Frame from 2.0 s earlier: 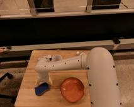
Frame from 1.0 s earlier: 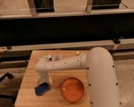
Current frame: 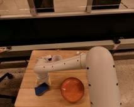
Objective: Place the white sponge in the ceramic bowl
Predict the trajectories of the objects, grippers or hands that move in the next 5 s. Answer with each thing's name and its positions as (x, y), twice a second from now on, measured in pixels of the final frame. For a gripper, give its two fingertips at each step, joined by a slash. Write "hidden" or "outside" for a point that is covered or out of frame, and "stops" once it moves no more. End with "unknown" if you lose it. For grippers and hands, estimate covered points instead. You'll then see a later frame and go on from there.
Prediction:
robot's right gripper: (49, 91)/(34, 92) (50, 91)/(34, 91) (50, 91)/(35, 92) (51, 92)/(36, 91) (51, 93)/(36, 91) (50, 94)/(35, 90) (50, 95)/(36, 90) (50, 96)/(37, 89) (49, 97)/(36, 89) (48, 97)/(36, 89) (48, 98)/(37, 89)

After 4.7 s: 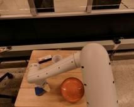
blue and white sponge: (42, 89) (42, 89) (42, 89) (42, 89) (42, 89) (42, 89) (41, 89) (42, 89) (43, 88) (45, 87) (49, 86)
robot's right gripper: (48, 97)/(36, 89) (48, 98)/(37, 89) (47, 99)/(36, 89) (45, 99)/(34, 89) (45, 99)/(34, 89) (45, 99)/(35, 89) (43, 97)/(37, 91) (40, 94)/(40, 93) (41, 93)/(41, 93) (44, 92)/(44, 92) (48, 91)/(47, 90)

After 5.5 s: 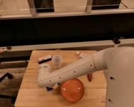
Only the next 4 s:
blue and white sponge: (53, 85) (59, 84) (63, 85) (67, 86) (69, 86) (69, 87) stops
robot's right gripper: (52, 90)/(51, 89) (58, 89)/(57, 88) (63, 90)/(63, 89) (68, 90)/(67, 90) (69, 92)/(69, 91) (70, 92)/(69, 91) (71, 93)/(70, 92) (73, 96)/(68, 89) (76, 99)/(65, 86)

